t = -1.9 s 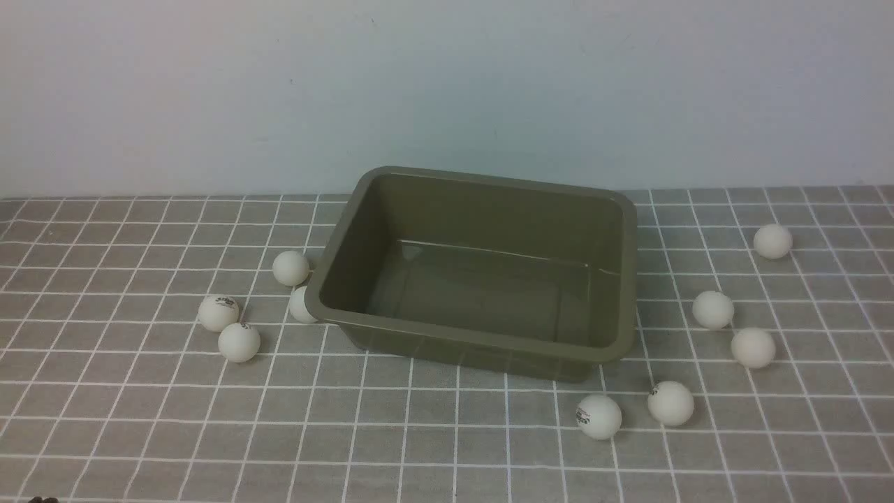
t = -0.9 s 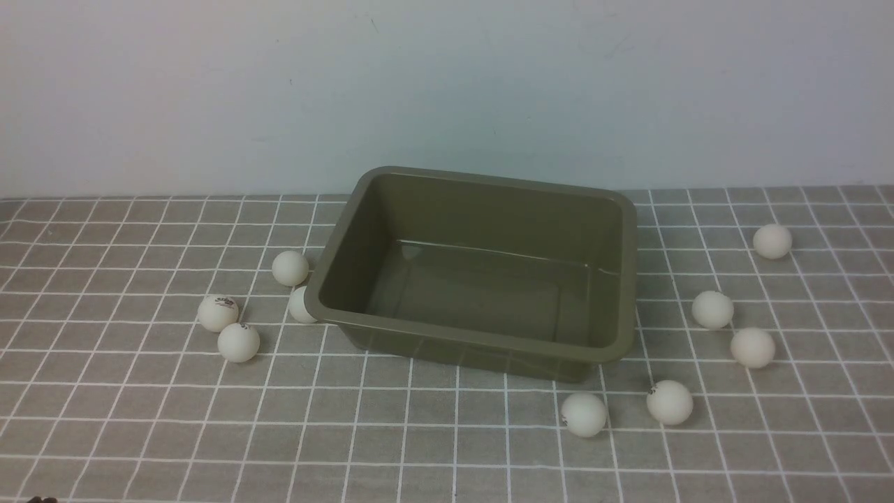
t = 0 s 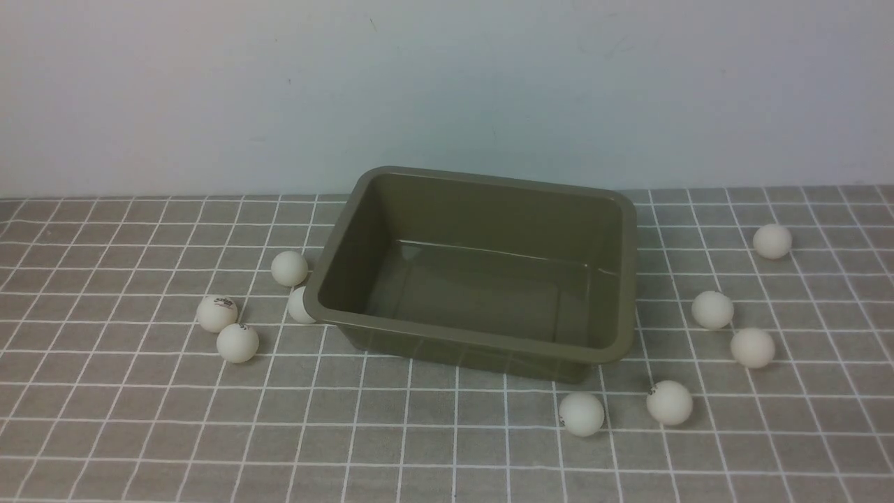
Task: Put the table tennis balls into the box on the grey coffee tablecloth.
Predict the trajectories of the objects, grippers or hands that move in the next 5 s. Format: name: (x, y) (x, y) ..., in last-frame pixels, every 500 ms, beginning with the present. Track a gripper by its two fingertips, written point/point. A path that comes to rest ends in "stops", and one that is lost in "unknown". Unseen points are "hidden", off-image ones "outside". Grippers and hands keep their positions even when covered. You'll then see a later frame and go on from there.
white table tennis ball: (239, 342) (239, 342) (239, 342) (239, 342) (216, 329) (305, 261) (366, 295) (378, 322) (372, 324) stops
white table tennis ball: (753, 348) (753, 348) (753, 348) (753, 348) (753, 348) (753, 348) (753, 348) (776, 341) (677, 272) (555, 263) (500, 270)
white table tennis ball: (218, 313) (218, 313) (218, 313) hidden hidden (218, 313) (218, 313) (218, 313) (218, 313) (218, 313) (190, 303)
robot's left gripper: outside (169, 314)/(169, 314) (201, 337)/(201, 337) (206, 327)/(249, 329) (214, 350)/(247, 352) (293, 233)/(327, 238) (298, 216)/(353, 228) (120, 202)/(120, 202) (152, 263)/(154, 263) (178, 290)/(232, 293) (185, 306)/(217, 309)
robot's right gripper: outside outside outside outside outside outside (779, 336)/(850, 339) (743, 351)/(786, 351) (625, 227)/(662, 223) (584, 190)/(645, 177) (805, 204)/(851, 195)

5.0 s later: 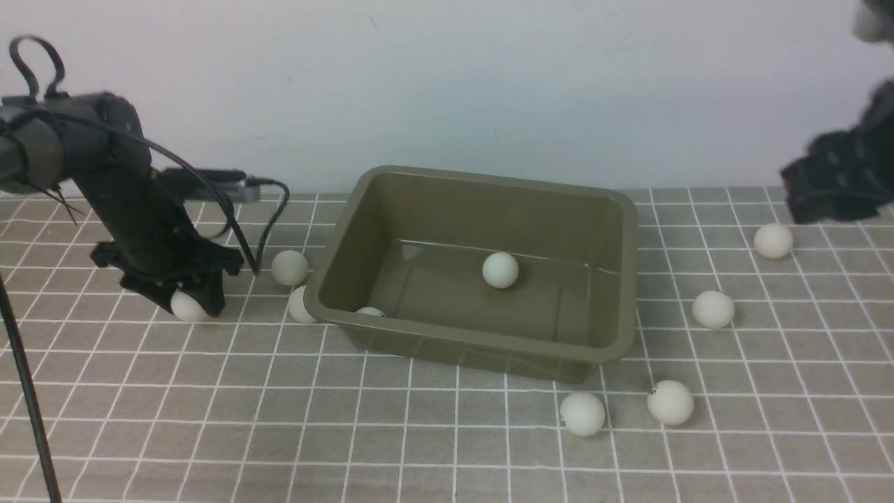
white table tennis ball: (370, 324) (374, 317) (378, 309) (382, 302) (385, 294) (388, 289) stops
white table tennis ball: (500, 270) (519, 267) (538, 265) (556, 263) (570, 262) (579, 261) stops
white table tennis ball: (190, 303) (296, 308) (401, 313) (486, 317) (487, 318) (479, 316) (457, 310) (435, 304) stops
white table tennis ball: (712, 309) (722, 282) (731, 255) (717, 242) (609, 284) (531, 303) (501, 290) (472, 276) (462, 278) (471, 291) (471, 293)
white table tennis ball: (773, 240) (773, 240) (773, 240) (773, 240) (773, 240) (773, 240) hidden hidden hidden (644, 238) (620, 217)
robot's left gripper: (185, 306)/(217, 309) (306, 196)/(337, 201) (336, 222)/(392, 239) (212, 131)/(212, 131) (213, 210)/(213, 210) stops
robot's right gripper: (805, 204)/(851, 195) (746, 275)/(783, 282) (689, 306)/(735, 311) (674, 189)/(711, 191) (598, 208)/(661, 203) (732, 225)/(788, 231) (731, 216)/(785, 224) (647, 191)/(692, 205) (631, 233)/(676, 247) (624, 230)/(668, 242) (686, 188)/(717, 196)

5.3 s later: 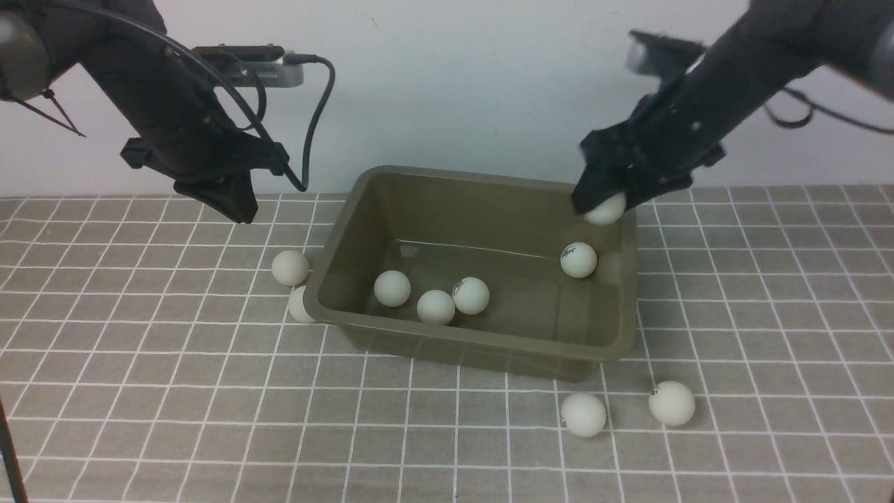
olive green plastic box: (475, 274) (513, 276) (537, 278) stops
white table tennis ball: (393, 288) (422, 295) (440, 300) (441, 301) (441, 311) (440, 323) (439, 335) stops
white table tennis ball: (436, 307) (460, 310) (486, 320) (514, 340) (514, 341) (506, 338) (499, 335) (487, 334) stops
white table tennis ball: (471, 295) (496, 299) (511, 305) stops
white table tennis ball: (605, 205) (557, 284) (534, 330) (548, 326) (547, 325) (543, 325) stops
white table tennis ball: (291, 268) (291, 268) (290, 267) (288, 263) (336, 259) (397, 255) (458, 251) (504, 255) (535, 263) (543, 262) (548, 262)
white table tennis ball: (670, 402) (670, 402) (670, 402) (670, 402) hidden hidden hidden hidden (649, 284) (573, 294) (552, 294)
robot's left gripper: (247, 213)/(247, 213) (281, 238)/(281, 238) (274, 223)/(286, 225) (274, 260)/(308, 266) (270, 196)/(302, 201) (420, 191)/(450, 200) (366, 173)/(406, 185) (257, 125)/(257, 125) (289, 251)/(296, 252) (271, 292)/(320, 303) (273, 278)/(300, 289)
robot's right gripper: (582, 201)/(614, 201) (572, 286)/(608, 273) (676, 143)/(676, 143) (832, 268)/(844, 265) (782, 378)/(832, 369) (683, 419)/(735, 410) (660, 407)/(704, 398) (710, 390)/(751, 382) (633, 244)/(675, 238) (666, 202)/(719, 190) (786, 213)/(835, 199)

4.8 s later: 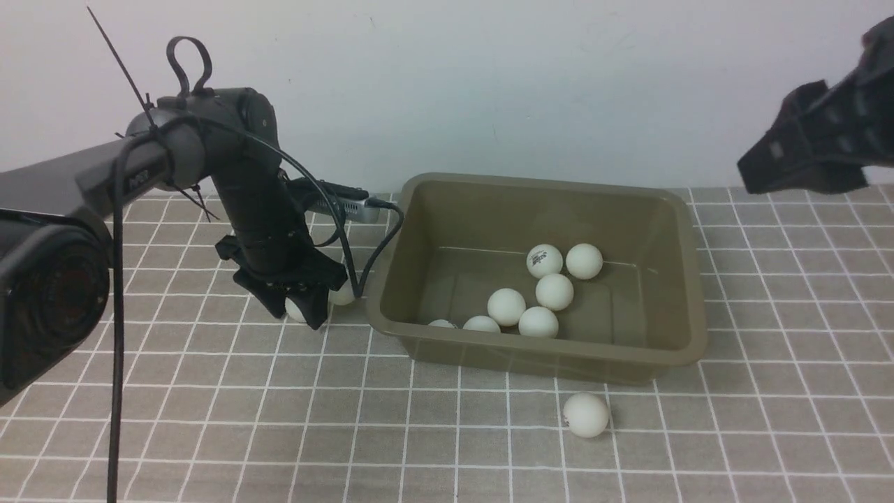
white table tennis ball: (440, 337) (440, 337) (440, 337) (444, 330) (448, 331) (452, 332) (455, 333) stops
white table tennis ball: (507, 307) (507, 307) (507, 307) (508, 298) (513, 299) (518, 301) (527, 305) (533, 313) stops
white table tennis ball: (539, 324) (539, 324) (539, 324) (585, 338) (599, 339) (612, 340) (621, 341) (624, 340) (630, 328) (629, 297) (625, 276)
white table tennis ball: (555, 292) (548, 296) (546, 296) (548, 292) (551, 290) (555, 289) (558, 288) (558, 287) (530, 279) (482, 286) (466, 296)
white table tennis ball: (304, 305) hidden (427, 261) (490, 263) (493, 257) (496, 252) (493, 248) (490, 249) (493, 251) (486, 248) (497, 250)
white table tennis ball: (587, 415) (587, 415) (587, 415) (587, 415) hidden hidden hidden (652, 258) (602, 294) (587, 278) (570, 292)
white table tennis ball: (341, 286) (341, 286) (341, 286) (341, 286) (341, 286) (341, 286) (341, 286) (341, 286) (337, 284) (337, 272) (423, 248)
robot's left gripper: (286, 314)/(317, 324) (284, 153)/(316, 164) (400, 225)/(439, 242) (314, 214)/(355, 231) (272, 202)/(273, 202) (278, 203)/(278, 203) (279, 203)/(279, 203) (291, 236)/(302, 238) (311, 266)/(352, 278) (319, 226)/(348, 234) (441, 155)/(471, 165)
robot's right gripper: (758, 170)/(807, 157) (718, 390)/(761, 384) (633, 441)/(671, 436) (619, 364)/(656, 361) (591, 401)/(631, 393) (571, 416)/(623, 407) (589, 444)/(627, 435) (649, 231)/(689, 230) (619, 197)/(688, 192) (780, 113)/(838, 100) outside

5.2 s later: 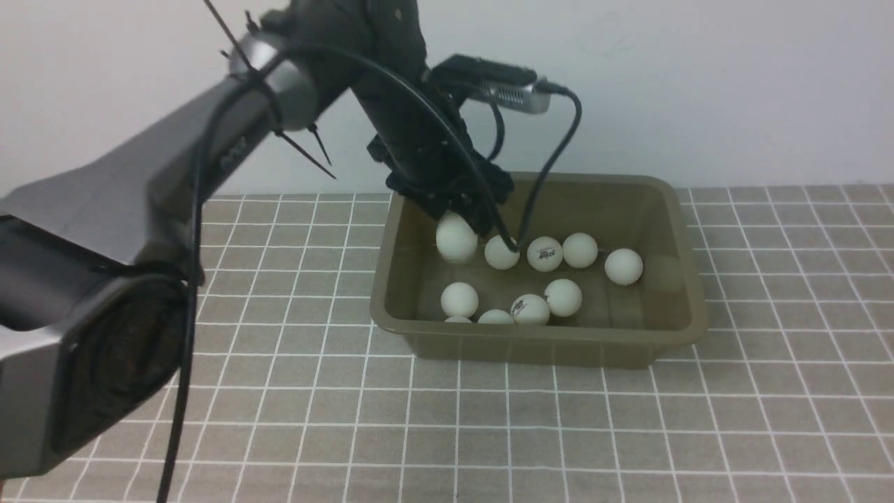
white table tennis ball: (623, 267) (626, 277) (623, 284) (621, 291) (618, 287) (617, 286) (617, 291) stops
white table tennis ball: (460, 300) (486, 300) (499, 295) (512, 289) (519, 286) stops
robot's left gripper: (450, 211)/(487, 225) (449, 63)/(453, 64) (214, 37)/(214, 37) (69, 211)/(69, 211) outside outside outside stops

